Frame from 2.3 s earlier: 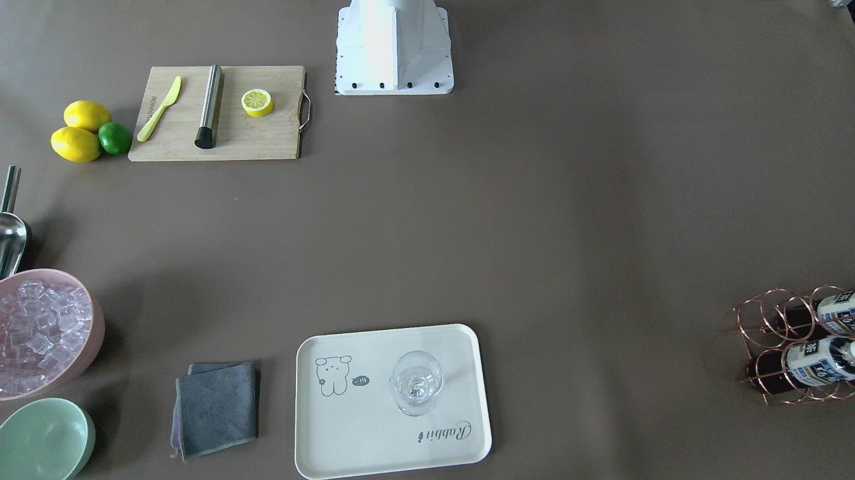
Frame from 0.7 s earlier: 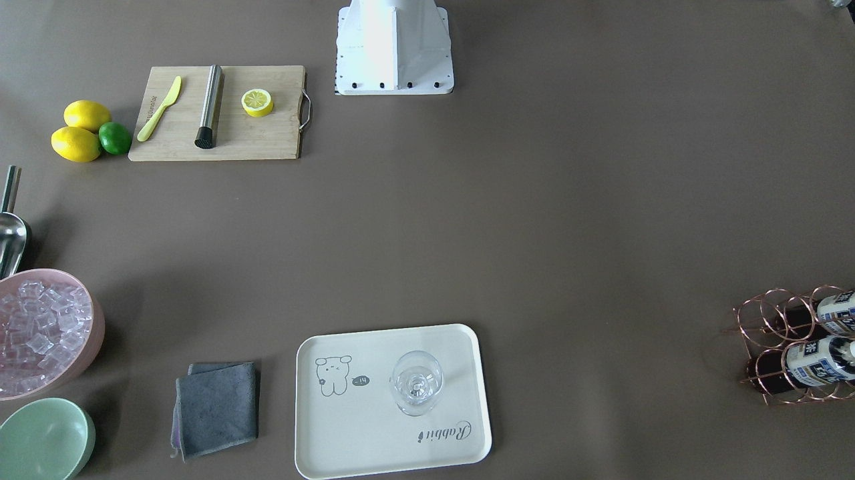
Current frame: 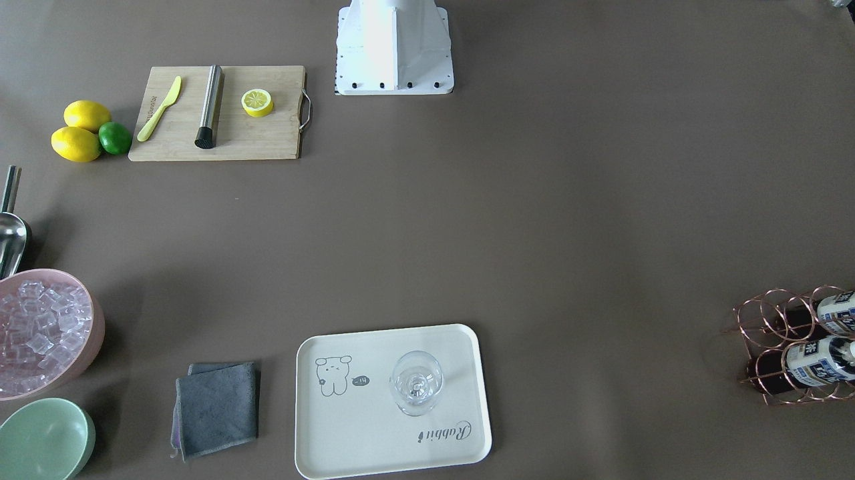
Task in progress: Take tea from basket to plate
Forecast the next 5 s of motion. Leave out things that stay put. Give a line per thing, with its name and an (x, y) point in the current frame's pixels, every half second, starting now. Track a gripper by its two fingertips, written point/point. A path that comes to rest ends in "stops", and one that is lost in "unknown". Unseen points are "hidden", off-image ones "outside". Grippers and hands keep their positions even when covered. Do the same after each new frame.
copper wire basket: (820, 344) (820, 336) (819, 329) (819, 321) (805, 310) (740, 277) (643, 235) (562, 217) (492, 200) (470, 189) (449, 180)
white-capped tea bottle: (807, 364) (807, 357) (807, 350) (807, 344) (787, 332) (709, 298) (598, 256) (515, 237) (442, 220) (419, 213) (397, 207)
white-capped tea bottle: (834, 315) (834, 308) (834, 301) (834, 294) (818, 279) (748, 246) (644, 207) (561, 189) (489, 173) (467, 163) (447, 155)
white-capped tea bottle: hidden hidden hidden hidden (852, 329) (799, 299) (706, 254) (622, 230) (548, 210) (525, 203) (504, 197)
robot's left gripper: outside outside outside outside outside outside (752, 174)/(743, 160) (616, 148)/(610, 136) (513, 129)/(509, 117) (476, 119)/(472, 107) (456, 113)/(453, 102)

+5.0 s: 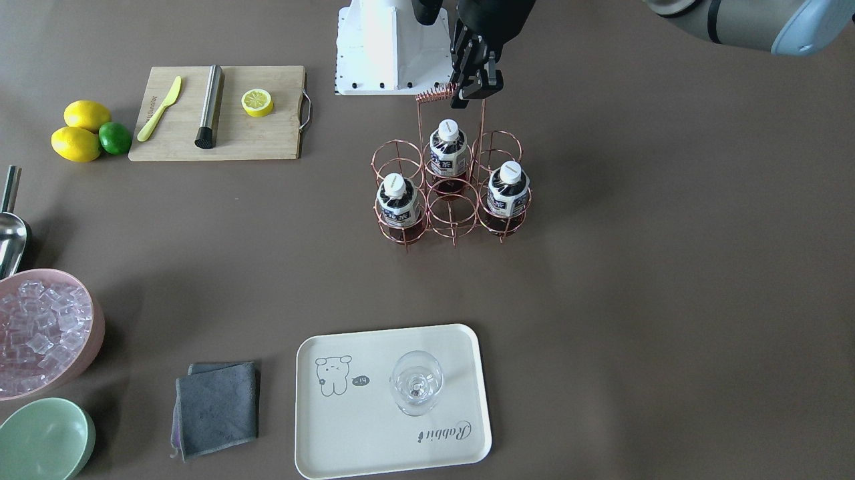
copper wire basket: (450, 180) (439, 180) (428, 181) (417, 181) stops
white-capped tea bottle: (398, 207) (387, 206) (377, 205) (366, 204) stops
white-capped tea bottle: (448, 155) (437, 155) (427, 155) (417, 155) stops
white-capped tea bottle: (505, 197) (493, 199) (482, 200) (470, 201) stops
robot's left gripper: (458, 113)/(454, 101) (444, 118)/(441, 106) (431, 121)/(428, 109) stops
robot's right gripper: outside outside (95, 235)/(30, 273) (239, 215)/(184, 256) (331, 198)/(277, 240) (360, 185)/(308, 224) (360, 168)/(310, 207) (377, 159)/(330, 196) (391, 156)/(347, 190) (384, 164)/(340, 198) (379, 180)/(336, 211)

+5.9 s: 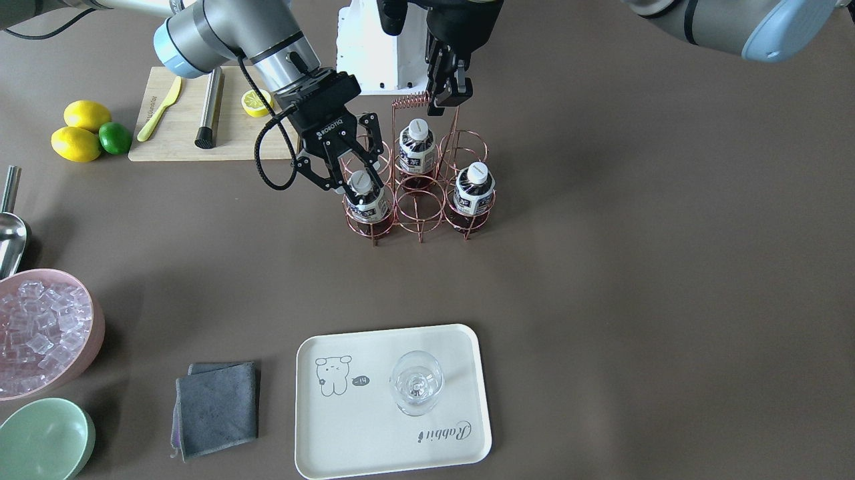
copper wire basket: (418, 179) (419, 179) (419, 179) (419, 180) (419, 181) (433, 189) (449, 199) (515, 222) (600, 250) (680, 274) (735, 272)
white-capped tea bottle: (367, 200) (369, 188) (370, 176) (344, 188) (315, 203) (310, 280) (311, 370) (316, 393) (322, 393) stops
white-capped tea bottle: (415, 151) (417, 150) (419, 149) (418, 151) (417, 152) (432, 161) (449, 172) (517, 195) (603, 222) (685, 245) (742, 244)
white-capped tea bottle: (472, 196) (472, 196) (473, 196) (473, 195) (473, 195) (492, 204) (515, 215) (587, 239) (677, 268) (760, 293) (797, 293)
robot's left gripper: (434, 122)/(431, 111) (434, 123)/(431, 112) (434, 123)/(432, 112) (435, 123)/(432, 112) (437, 125)/(434, 114) (450, 125)/(447, 113) (485, 132)/(479, 121) (570, 150)/(560, 137) (684, 176)/(672, 163) (811, 201)/(798, 187) outside
robot's right gripper: (381, 189)/(360, 204) (385, 183)/(368, 195) (386, 159)/(367, 171) (373, 151)/(352, 165) (324, 178)/(298, 194) (286, 290)/(259, 304) (299, 382)/(273, 395) (335, 404)/(309, 416) (342, 399)/(318, 410) (344, 399)/(316, 411) (362, 377)/(292, 409)

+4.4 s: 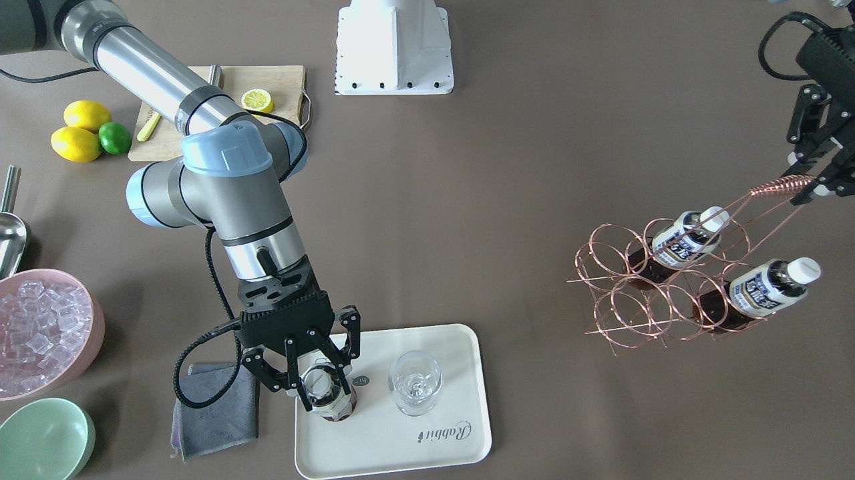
copper wire basket: (673, 275) (728, 273) (782, 271) (820, 278) (834, 300) (833, 303) (828, 301) (826, 300) stops
white-capped tea bottle: (677, 245) (735, 244) (792, 243) (833, 251) (850, 273) (851, 276) (848, 273) (846, 271) (843, 269) stops
white-capped tea bottle: (755, 293) (792, 293) (830, 293) (852, 293) hidden hidden hidden hidden hidden hidden hidden
robot's left gripper: (795, 199)/(782, 185) outside outside outside outside outside outside outside outside outside outside
robot's right gripper: (343, 399)/(317, 411) (361, 379)/(293, 411) (325, 339)/(248, 369) (217, 268)/(137, 282) (97, 249)/(20, 263) outside outside stops

